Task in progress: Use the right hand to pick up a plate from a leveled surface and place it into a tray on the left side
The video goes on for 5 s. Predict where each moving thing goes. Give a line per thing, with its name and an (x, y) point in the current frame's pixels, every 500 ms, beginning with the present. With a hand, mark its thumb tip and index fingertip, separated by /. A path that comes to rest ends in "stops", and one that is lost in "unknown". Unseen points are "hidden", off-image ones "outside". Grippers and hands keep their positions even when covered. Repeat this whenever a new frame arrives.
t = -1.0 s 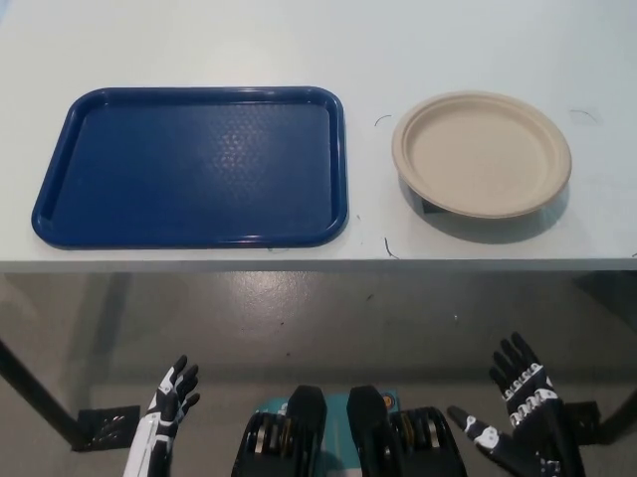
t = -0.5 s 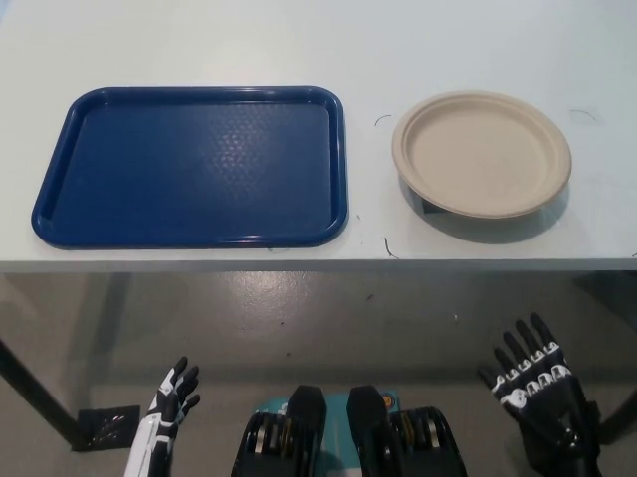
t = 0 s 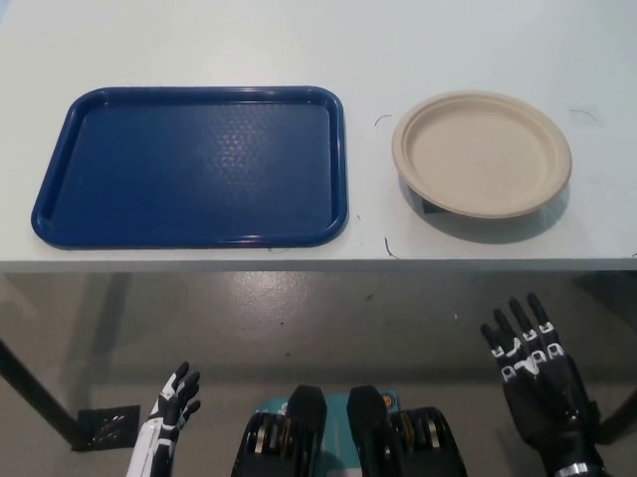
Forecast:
beige paper plate: (482, 154) (482, 154) (482, 154) (482, 154) (482, 154) (482, 154) (482, 154) (482, 152) (485, 136) (499, 121) (533, 89)
right robot hand: (499, 333)/(532, 295) (527, 291)/(529, 262) (527, 265)/(517, 246) (523, 253)/(508, 242) (518, 239)/(502, 232) (511, 231)/(494, 228) (507, 216)/(492, 220) (513, 194)/(500, 204) (499, 170)/(496, 183) (506, 157)/(507, 171) (529, 141)/(535, 148)

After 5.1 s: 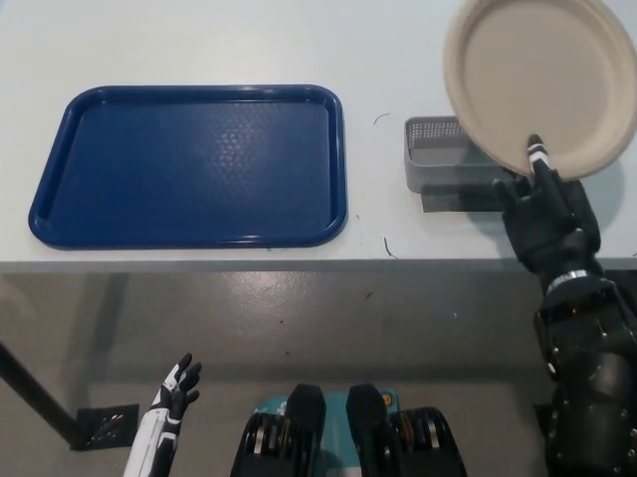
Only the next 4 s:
beige paper plate: (541, 81) (456, 63) (298, 95) (205, 115) (199, 128) (195, 115) (239, 141) (251, 158) (251, 158)
left robot hand: (196, 378)/(189, 355) (195, 374)/(187, 350) (199, 371)/(193, 347) (205, 368)/(199, 345) (210, 365)/(205, 342) (215, 364)/(210, 340) stops
right robot hand: (535, 136)/(542, 142) (460, 117)/(475, 125) (317, 135)/(333, 129) (235, 144)/(251, 142) (208, 144)/(236, 139) (202, 109)/(234, 107) (298, 188)/(302, 151) (431, 274)/(426, 211) (454, 316)/(472, 241)

